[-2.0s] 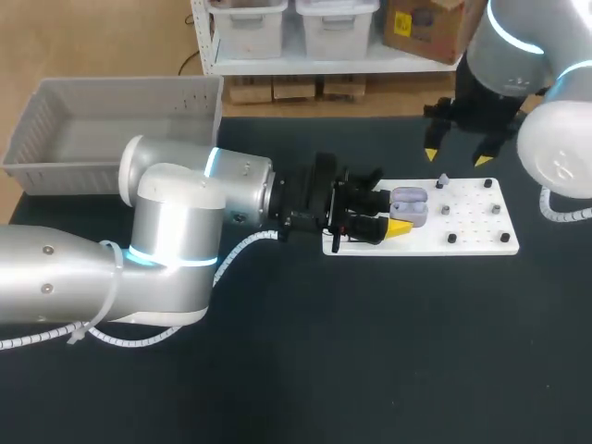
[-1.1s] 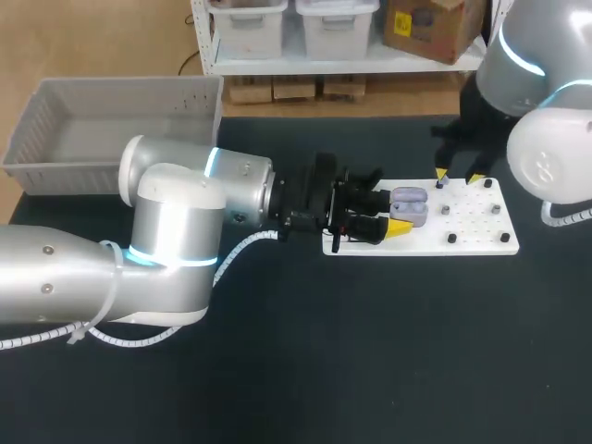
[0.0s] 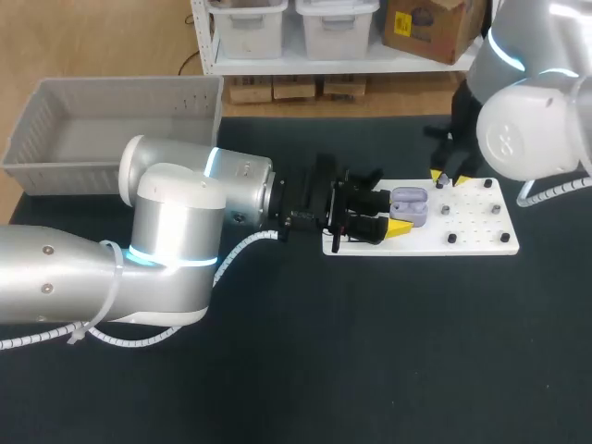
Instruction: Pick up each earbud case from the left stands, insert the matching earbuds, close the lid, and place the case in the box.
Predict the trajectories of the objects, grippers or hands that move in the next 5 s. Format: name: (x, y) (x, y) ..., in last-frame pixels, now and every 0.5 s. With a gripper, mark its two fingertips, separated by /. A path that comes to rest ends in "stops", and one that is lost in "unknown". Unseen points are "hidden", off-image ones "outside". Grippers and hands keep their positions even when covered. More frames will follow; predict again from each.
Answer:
purple earbud: (444, 179) (444, 179) (444, 179) (445, 180) (447, 174) (462, 153) (474, 132) (474, 129) (470, 135) (459, 158) (436, 183)
robot's right gripper: (437, 180)/(454, 184) (439, 183)/(453, 187) (437, 182)/(451, 185) (440, 184)/(450, 186) (441, 181)/(451, 183) (456, 155)/(466, 157) (468, 130)/(478, 130) (473, 138)/(484, 135) (470, 135)/(481, 133) (451, 161)/(461, 158) (426, 187)/(437, 183)

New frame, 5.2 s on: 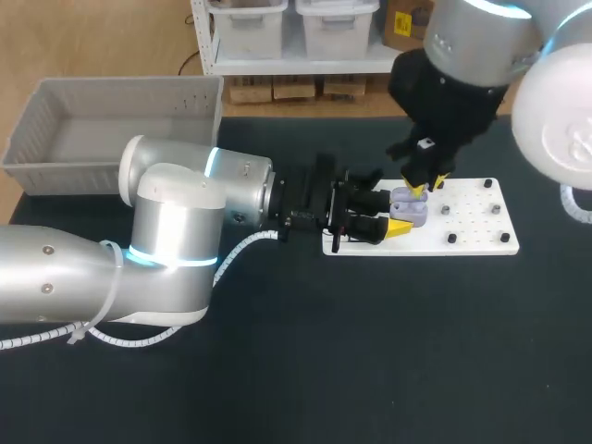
purple earbud: (426, 187) (413, 197) (409, 201) (407, 202) (406, 204) (406, 204) (406, 205) stops
robot's right gripper: (418, 191)/(428, 187) (405, 201)/(414, 196) (403, 205)/(412, 200) (400, 205)/(410, 200) (400, 208)/(409, 204) (400, 206)/(409, 202) (399, 207)/(408, 203) (396, 208)/(407, 203) (397, 185)/(447, 168) (414, 165)/(476, 161) (416, 171)/(477, 167)

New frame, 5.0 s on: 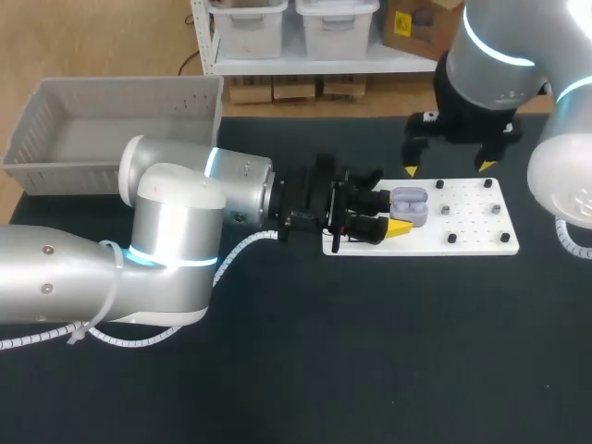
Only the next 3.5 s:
purple earbud case: (408, 207) (408, 207) (408, 211) (400, 204) (348, 172) (265, 129) (194, 105) (142, 91)
robot's left gripper: (411, 211)/(411, 225) (411, 212)/(411, 225) (411, 211)/(411, 225) (411, 209)/(410, 222) (361, 183)/(362, 196) (259, 128)/(264, 140) (191, 106)/(198, 116) (130, 92)/(138, 101)
robot's right gripper: (416, 171)/(477, 167) (412, 184)/(472, 179) (420, 186)/(480, 182) (429, 160)/(490, 145) (463, 175)/(522, 159) stops

